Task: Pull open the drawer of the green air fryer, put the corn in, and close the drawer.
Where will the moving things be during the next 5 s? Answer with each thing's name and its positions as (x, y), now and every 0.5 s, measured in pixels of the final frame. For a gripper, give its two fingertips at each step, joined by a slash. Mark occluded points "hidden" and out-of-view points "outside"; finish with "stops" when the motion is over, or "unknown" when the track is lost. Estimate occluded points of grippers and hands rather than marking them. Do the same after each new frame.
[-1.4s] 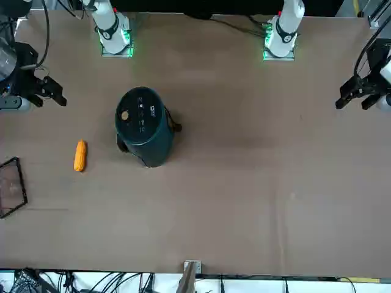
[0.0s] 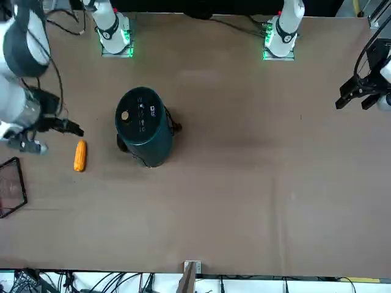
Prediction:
green air fryer drawer: (139, 145) (139, 145) (139, 145) (139, 145) (139, 145) (139, 145) (139, 145) (137, 146) (129, 147) (123, 148) (122, 149)
left gripper: (79, 129)/(83, 134) (89, 130)/(93, 141) (98, 130)/(104, 148) (106, 129)/(111, 150) (112, 127)/(116, 147) (116, 126)/(120, 146) (119, 132)/(123, 145) (119, 135)/(121, 146) (111, 137)/(111, 148) (104, 139)/(104, 150) (102, 138)/(100, 153)

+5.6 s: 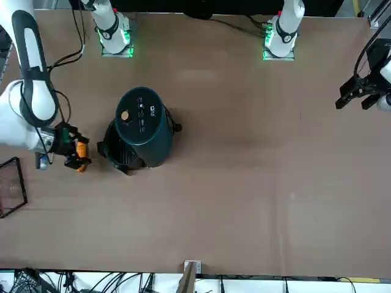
yellow corn cob: (80, 156) (80, 156) (80, 156) (80, 156) (81, 156) (80, 158) (86, 152) (106, 149) (117, 146) (118, 146) (124, 147)
left gripper: (89, 141)/(92, 161) (72, 146)/(80, 162) (74, 156)/(79, 158) (82, 160)/(86, 161) (85, 161)/(89, 162) (84, 162)/(87, 164) (90, 157)/(94, 159) (109, 152)/(113, 154) (117, 150)/(121, 152) (114, 148)/(118, 151) (100, 144)/(108, 152)

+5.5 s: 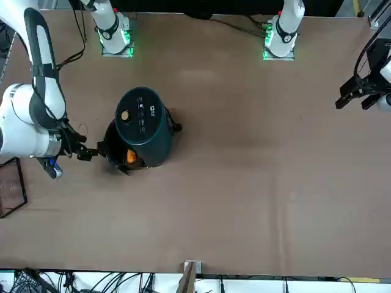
left gripper: (87, 139)/(98, 152) (92, 138)/(99, 157) (93, 137)/(98, 157) (96, 138)/(100, 158) (100, 141)/(103, 157) (103, 144)/(104, 155) (104, 144)/(106, 156) (104, 143)/(106, 154) (107, 141)/(108, 153) (109, 141)/(110, 153) (111, 142)/(112, 153)

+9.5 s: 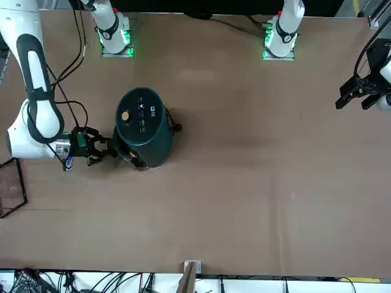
left gripper: (113, 141)/(114, 153) (117, 140)/(118, 152) (119, 140)/(120, 151) (120, 140)/(122, 151) (121, 139)/(123, 150) (122, 139)/(123, 151) (119, 137)/(122, 155) (113, 137)/(116, 157) (96, 131)/(99, 146) (78, 125)/(82, 135) (60, 118)/(65, 124)

